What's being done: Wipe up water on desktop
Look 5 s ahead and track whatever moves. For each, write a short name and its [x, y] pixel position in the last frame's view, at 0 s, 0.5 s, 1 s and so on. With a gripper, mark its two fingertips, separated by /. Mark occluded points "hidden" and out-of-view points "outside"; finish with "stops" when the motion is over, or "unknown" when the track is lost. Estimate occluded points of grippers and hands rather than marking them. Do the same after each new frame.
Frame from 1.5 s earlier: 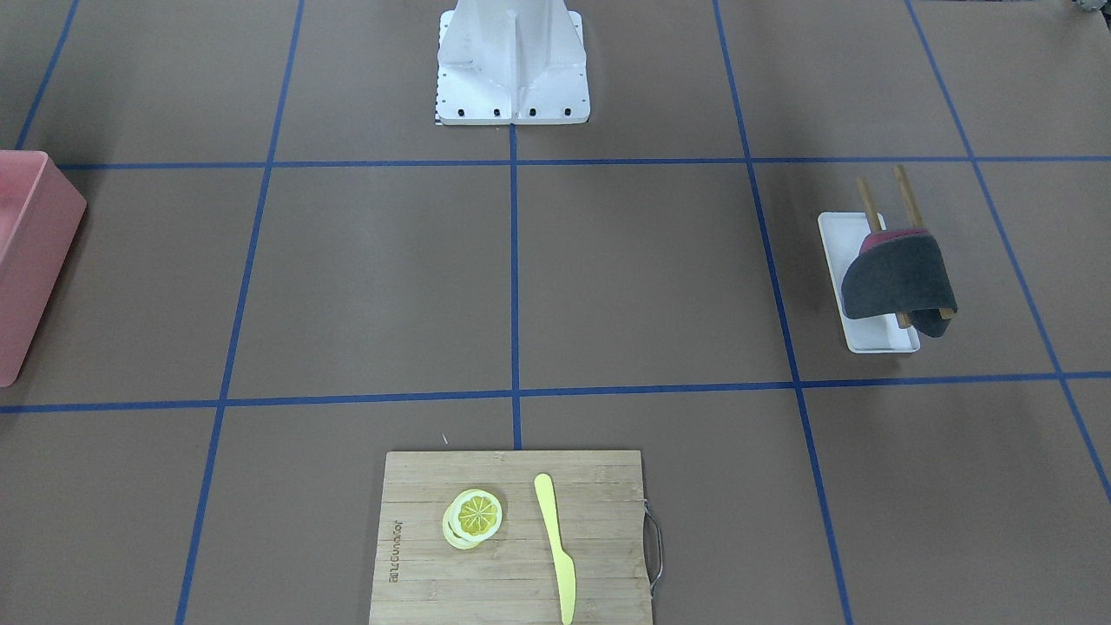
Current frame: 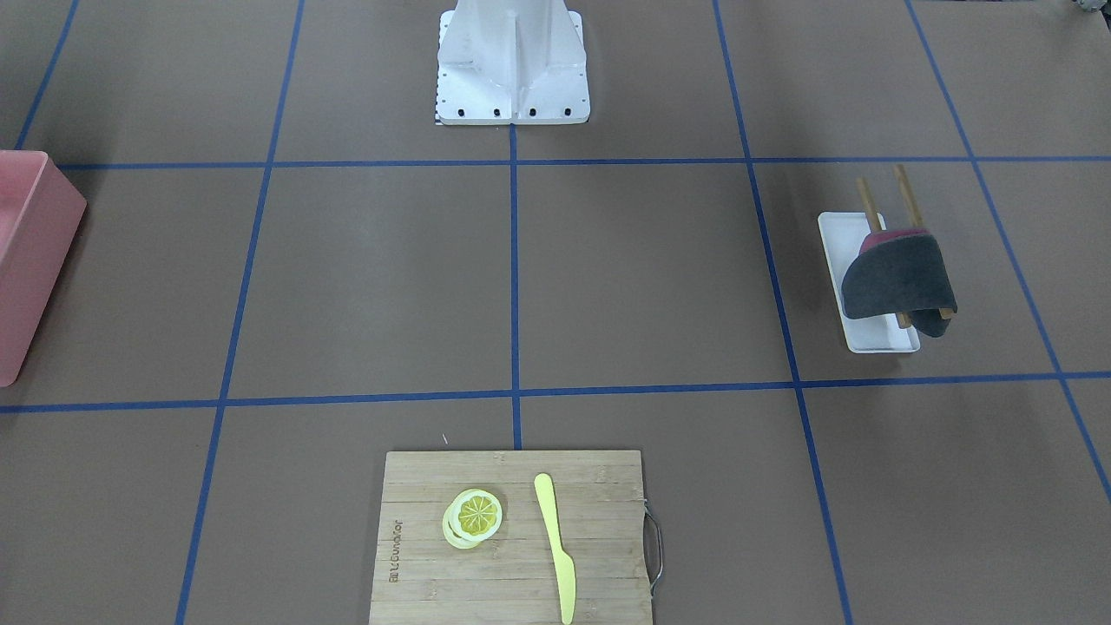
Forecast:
robot's left gripper: outside outside outside outside outside outside/[1076, 291] [1058, 280]/[999, 283] [1021, 278]/[968, 279] [991, 282]/[982, 283] [996, 261]/[995, 261] [1038, 240]/[1037, 240]

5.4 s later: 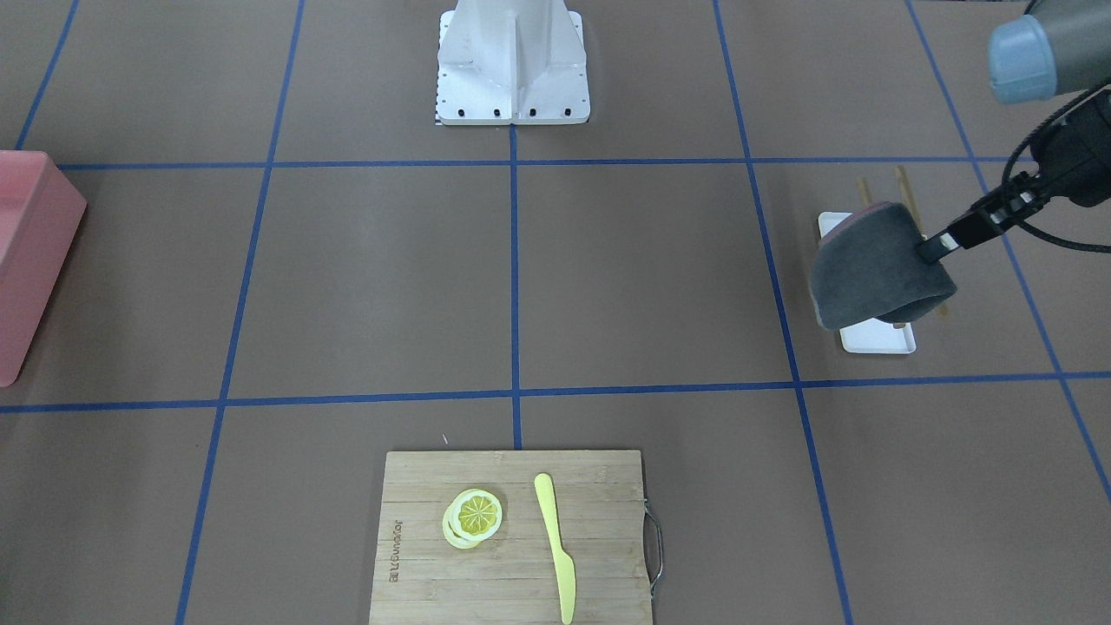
dark grey cloth: [877, 269] [757, 288] [681, 283] [611, 275] [540, 267] [509, 258] [487, 249] [475, 244] [470, 244] [458, 246] [363, 277]
robot's left gripper: [981, 255]/[980, 256] [823, 280]/[822, 281] [738, 289]/[737, 290] [671, 288]/[670, 289] [570, 260]/[569, 261] [517, 242]/[517, 243] [501, 232]/[501, 234] [501, 232]/[501, 233] [506, 231]/[505, 234] [558, 204]/[536, 253] [671, 241]/[641, 291]
robot's right gripper: outside [10, 212]/outside [177, 216]/[112, 285] [332, 223]/[273, 290] [437, 206]/[382, 267] [471, 183]/[422, 245] [485, 177]/[440, 235] [480, 198]/[462, 223] [471, 207]/[469, 210] [449, 214]/[447, 217] [321, 252]/[318, 253]

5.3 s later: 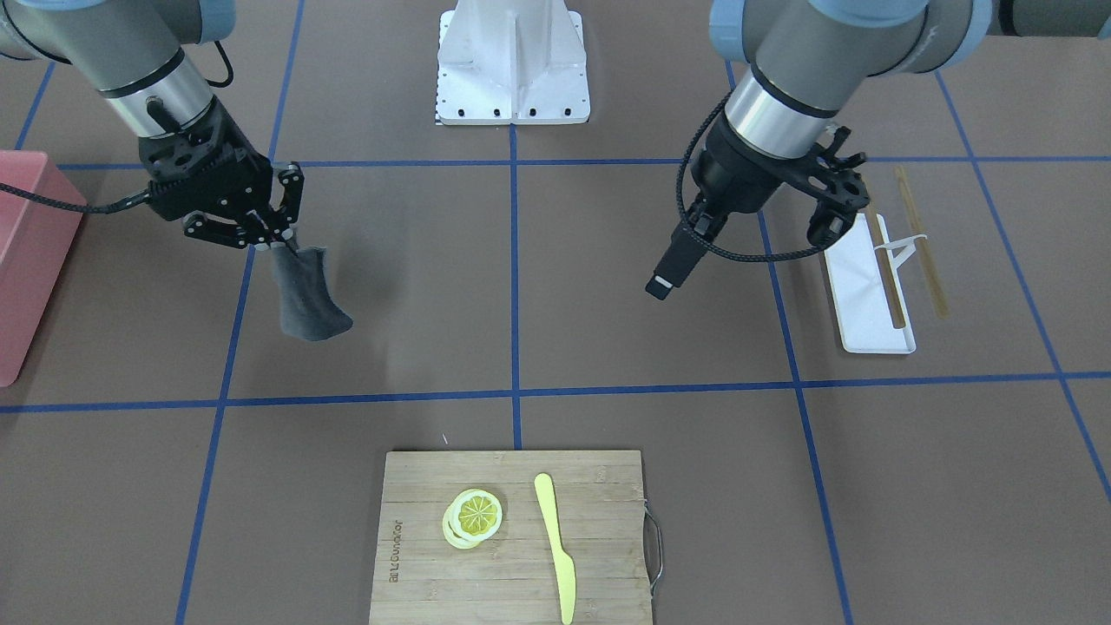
dark grey cloth: [307, 295] [272, 305] [236, 314] [200, 324] [230, 311] [265, 296] [299, 281] [268, 295] [228, 312] [234, 301] [325, 240]
robot's left gripper: [751, 255]/[711, 302] [925, 247]/[858, 277] [1016, 248]/[940, 271] [1042, 259]/[965, 285] [1050, 268]/[972, 295] [1058, 272]/[979, 299] [1056, 271]/[976, 299] [1053, 268]/[972, 294] [1056, 266]/[976, 292] [1077, 274]/[997, 304] [1088, 283]/[1008, 315]
robot's right gripper: [261, 269]/[258, 270] [163, 282]/[160, 283] [116, 308]/[113, 310] [214, 299]/[211, 300] [303, 268]/[301, 269] [369, 224]/[366, 226] [342, 244]/[339, 245] [273, 286]/[271, 287] [212, 305]/[209, 306] [267, 262]/[265, 263] [365, 206]/[362, 207]

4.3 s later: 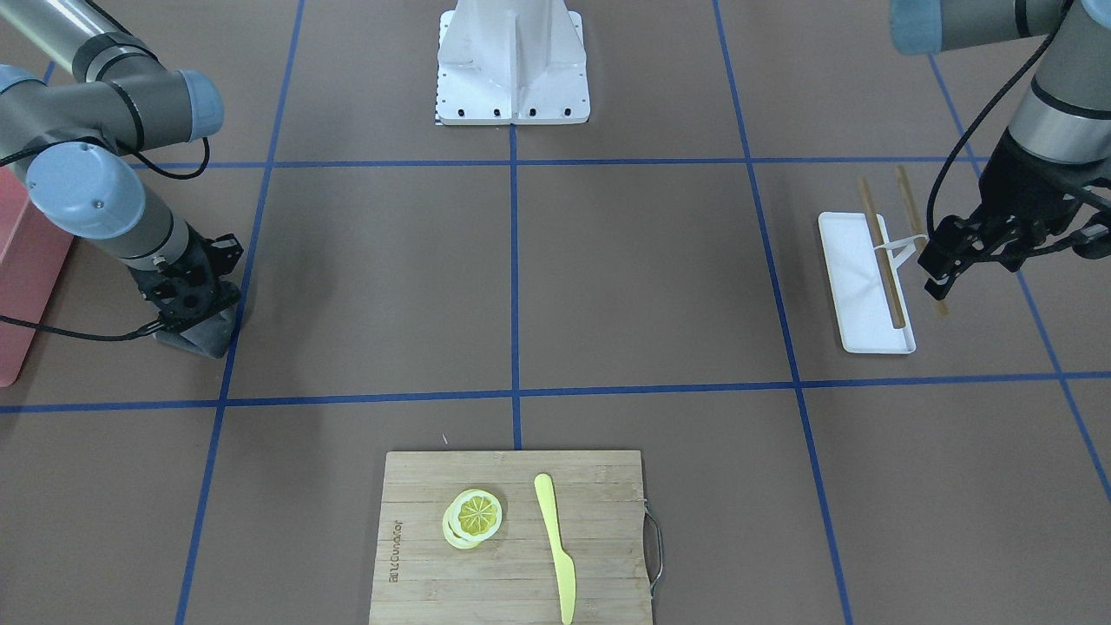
dark grey cloth: [201, 323] [293, 262] [340, 235] [295, 281] [251, 327] [150, 321] [54, 307] hidden hidden hidden hidden
robot's left gripper: [1072, 270]/[992, 300] [1082, 280]/[1003, 311] [1091, 285]/[1011, 317] [1088, 286]/[1008, 318] [1087, 286]/[1007, 318] [1087, 285]/[1007, 317] [1087, 283]/[1007, 315] [1088, 282]/[1008, 314] [1088, 282]/[1008, 314] [1094, 278]/[1013, 310] outside
robot's right gripper: [240, 280]/[237, 281] [325, 227]/[323, 229] [390, 199]/[388, 200] [350, 248]/[347, 249] [280, 300]/[277, 301] [178, 322]/[175, 323] [9, 267]/[5, 268] outside outside outside outside

